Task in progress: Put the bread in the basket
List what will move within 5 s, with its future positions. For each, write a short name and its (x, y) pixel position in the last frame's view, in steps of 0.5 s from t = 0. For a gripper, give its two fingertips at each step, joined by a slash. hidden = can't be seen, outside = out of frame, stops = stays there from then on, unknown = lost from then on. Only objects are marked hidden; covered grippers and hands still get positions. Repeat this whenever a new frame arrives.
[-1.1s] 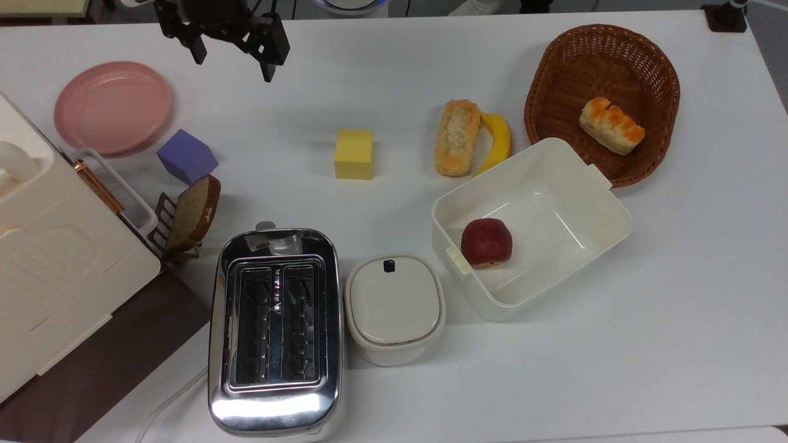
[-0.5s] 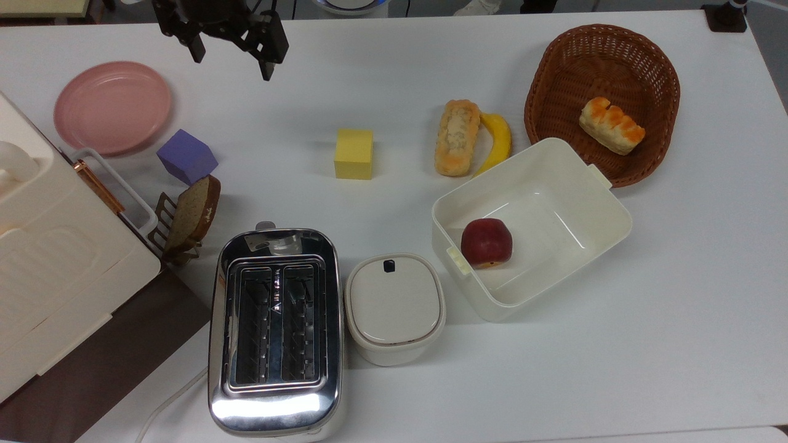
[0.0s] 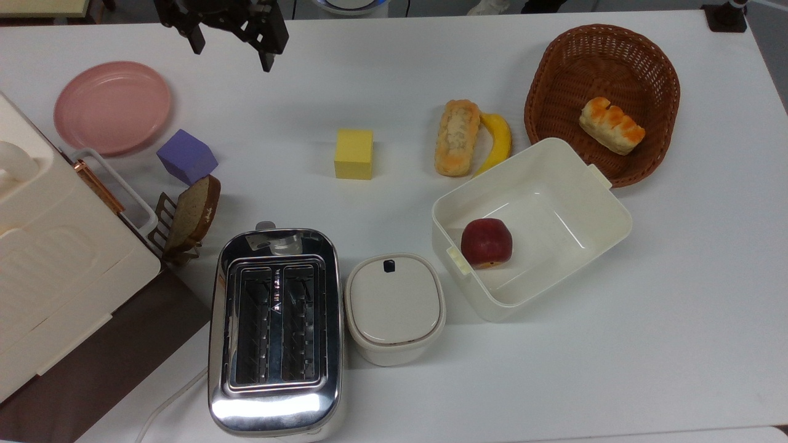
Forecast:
pale oblong bread roll: (457, 138) (457, 138) (457, 138) (457, 138) (457, 138) (457, 138) (457, 138) (458, 139) (467, 136) (514, 72) (564, 72)
yellow banana: (497, 143) (497, 143) (497, 143) (497, 143) (497, 143) (497, 143) (497, 143) (500, 142) (513, 138) stops
gripper: (205, 51)/(268, 66) (207, 50)/(271, 64) (211, 50)/(274, 65) (214, 59)/(276, 73) (254, 81)/(316, 92) (366, 80)/(425, 92) (446, 89)/(499, 105) (439, 131)/(486, 147) (452, 144)/(474, 150) (484, 76)/(489, 77) (555, 56)/(590, 66)

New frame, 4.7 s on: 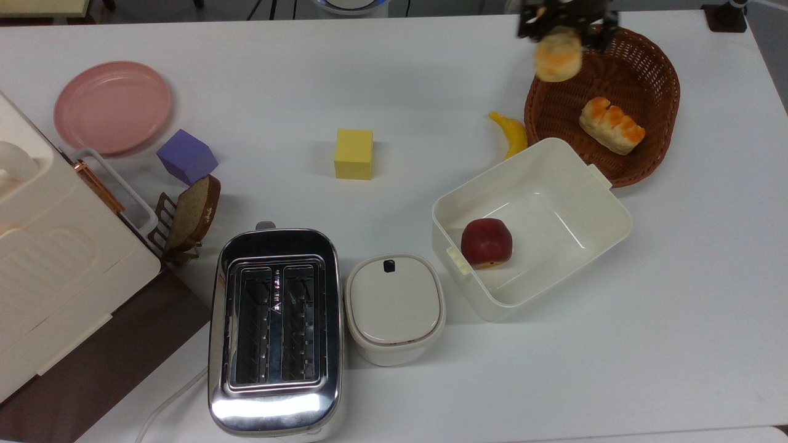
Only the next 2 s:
pale oblong bread roll: (563, 43) (565, 94) (559, 105) stops
gripper: (537, 57)/(551, 59) (554, 65)/(602, 81) (494, 65)/(550, 83) (283, 41)/(349, 52) (217, 38)/(281, 45)

